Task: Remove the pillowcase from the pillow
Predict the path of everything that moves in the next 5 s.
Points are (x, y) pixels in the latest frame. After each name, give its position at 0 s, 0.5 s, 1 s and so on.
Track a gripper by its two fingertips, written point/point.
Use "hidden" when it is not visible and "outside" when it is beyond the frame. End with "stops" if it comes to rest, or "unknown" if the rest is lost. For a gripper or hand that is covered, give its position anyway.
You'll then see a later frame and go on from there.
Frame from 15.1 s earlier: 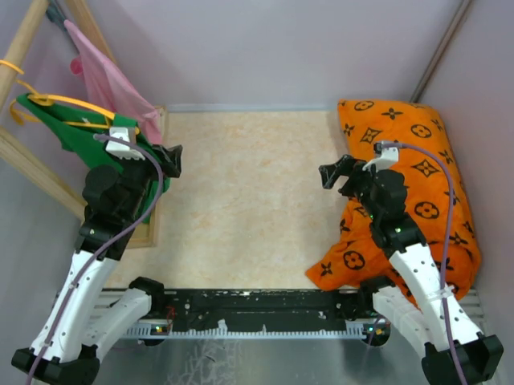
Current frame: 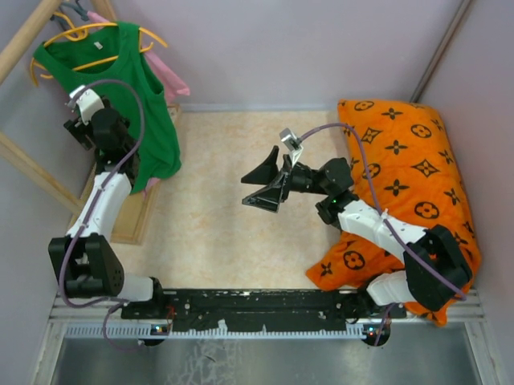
yellow hanger: (98, 47) (98, 47) (98, 47) (99, 45) (100, 43) (100, 42) (101, 40) (102, 39) (103, 37) stops
robot's left gripper: (76, 127)/(97, 111) (90, 110)/(119, 96) (80, 99)/(117, 85) (60, 100)/(90, 75) (50, 99)/(75, 75) (31, 96)/(63, 73) (57, 82)/(87, 67) (23, 74)/(49, 58) (56, 78)/(90, 67) (65, 58)/(97, 48) (72, 16)/(91, 11)
robot's right gripper: (242, 199)/(240, 180) (236, 204)/(236, 185) (236, 205)/(237, 186) (236, 205)/(237, 186) (236, 207)/(236, 187) (236, 211)/(235, 191) stops

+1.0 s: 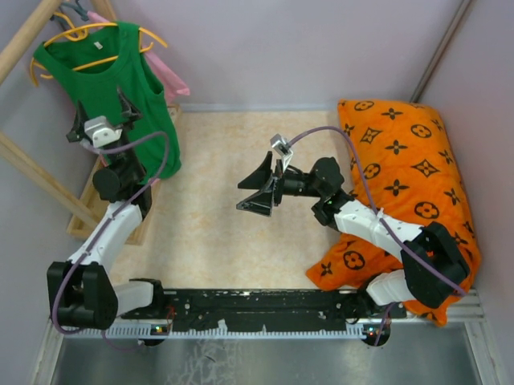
yellow hanger: (98, 47) (99, 45) (100, 43) (100, 42) (101, 40) (102, 39) (103, 37) (104, 36) (105, 34) stops
robot's left gripper: (80, 99)/(116, 85) (60, 100)/(90, 75) (50, 99)/(75, 75) (31, 96)/(63, 73) (57, 82)/(87, 66) (23, 74)/(49, 58) (56, 78)/(90, 67) (65, 58)/(97, 48) (73, 16)/(91, 11) (79, 13)/(105, 8) (94, 85)/(123, 75)
robot's right gripper: (236, 205)/(237, 186) (236, 205)/(237, 186) (236, 207)/(236, 187) (236, 211)/(235, 191) (236, 212)/(235, 191) (241, 214)/(240, 189) (237, 214)/(237, 193) (237, 214)/(238, 193) (237, 214)/(238, 192) (237, 215)/(239, 194) (242, 215)/(246, 193)

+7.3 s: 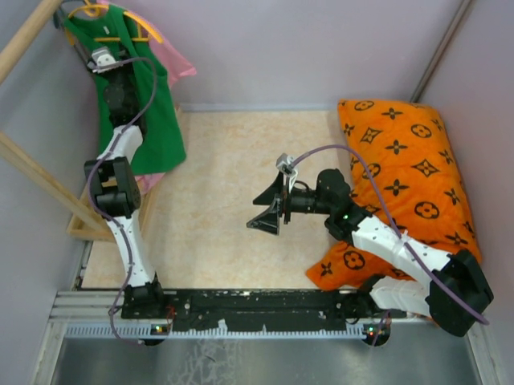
orange patterned pillowcase: (402, 205) (402, 205) (402, 205) (397, 209) (286, 184) (258, 181) (252, 180) (247, 178) (240, 176) (234, 174) (234, 173)
green tank top: (131, 95) (125, 95) (125, 96) (124, 96) (124, 96) (108, 96) (104, 96) stops
pink shirt: (145, 88) (141, 90) (139, 90) (139, 90) (139, 90) (133, 95) stops
yellow hanger: (110, 24) (107, 26) (106, 26) (106, 26) (106, 26) (97, 38) (94, 42) stops
robot's left gripper: (101, 47)/(121, 40) (74, 90)/(108, 76) (231, 140)/(252, 156) (272, 166)/(269, 190) (248, 165)/(238, 192) (262, 140)/(253, 158) (261, 106)/(271, 129) (292, 169)/(302, 196) (254, 155)/(270, 165) (229, 154)/(249, 162) (227, 159)/(247, 165)
robot's right gripper: (246, 223)/(252, 202) (247, 184)/(263, 172) (357, 108)/(384, 124) (389, 152)/(391, 153) (260, 120)/(273, 113) (329, 132)/(354, 137) (316, 171)/(337, 181) (300, 185)/(317, 191) (331, 201)/(332, 201) (272, 163)/(299, 160) (319, 196)/(319, 196)

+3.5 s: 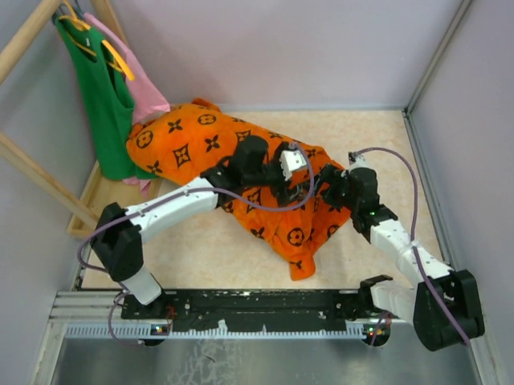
orange patterned pillowcase: (247, 178) (240, 176) (234, 174) (233, 173) (239, 174) (239, 174) (238, 172) (234, 176) (230, 184) (226, 187) (225, 188)
white pillow: hidden hidden (225, 164) (225, 164) (229, 163) (229, 163) (229, 162) (226, 164) (220, 168) stops
robot's left gripper: (295, 166)/(304, 193) (260, 157)/(276, 168) (229, 154)/(249, 162) (227, 159)/(247, 166) (264, 160)/(282, 181) (298, 181)/(313, 200) (281, 174)/(304, 183) (286, 188)/(286, 188) (277, 199)/(277, 199) (270, 197)/(270, 197) (267, 185)/(267, 185)
robot's right gripper: (302, 184)/(320, 191) (331, 200)/(331, 200) (279, 167)/(305, 165) (308, 193)/(310, 193) (327, 204)/(327, 205) (327, 203)/(327, 203) (329, 203)/(329, 203) (322, 207)/(331, 210) (306, 199)/(327, 201) (296, 207)/(313, 208) (312, 213)/(314, 213)

